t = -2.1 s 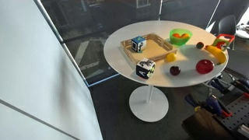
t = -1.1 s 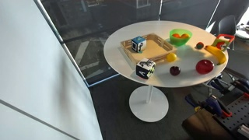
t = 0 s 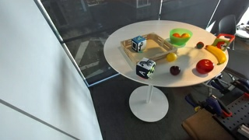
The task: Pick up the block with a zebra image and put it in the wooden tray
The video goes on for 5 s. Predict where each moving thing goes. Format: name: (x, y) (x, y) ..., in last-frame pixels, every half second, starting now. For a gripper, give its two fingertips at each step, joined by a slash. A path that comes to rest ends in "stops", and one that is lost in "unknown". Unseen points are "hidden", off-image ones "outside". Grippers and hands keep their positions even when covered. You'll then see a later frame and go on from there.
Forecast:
gripper: outside (209, 2)/(207, 5) (202, 8)/(199, 13) (201, 8)/(198, 13) (196, 13)/(194, 18) (179, 24)/(177, 31) (170, 33)/(167, 41) (166, 42)/(160, 50) (158, 50)/(151, 59) (153, 55)/(147, 64) (153, 58)/(147, 67)

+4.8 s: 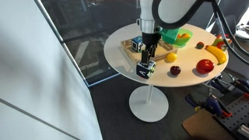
zebra picture block: (146, 69) (146, 69) (146, 69) (146, 69) (145, 68) (144, 60) (146, 52) (149, 47) (152, 44) (158, 46) (159, 48)
gripper: (153, 57)/(147, 67) (152, 58)/(146, 68) (151, 59)/(144, 68) (151, 61)/(145, 70) (148, 63)/(145, 68) (147, 56)/(145, 59) (150, 47)/(148, 49) (154, 41)/(152, 43) (157, 37)/(150, 42) (158, 36)/(150, 42) (163, 38)/(156, 45)

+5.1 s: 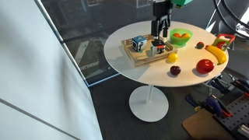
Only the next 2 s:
gripper: (165, 37)/(158, 44) (172, 31)/(163, 37) (182, 23)/(171, 30) (192, 18)/(182, 25) (203, 13)/(195, 19)

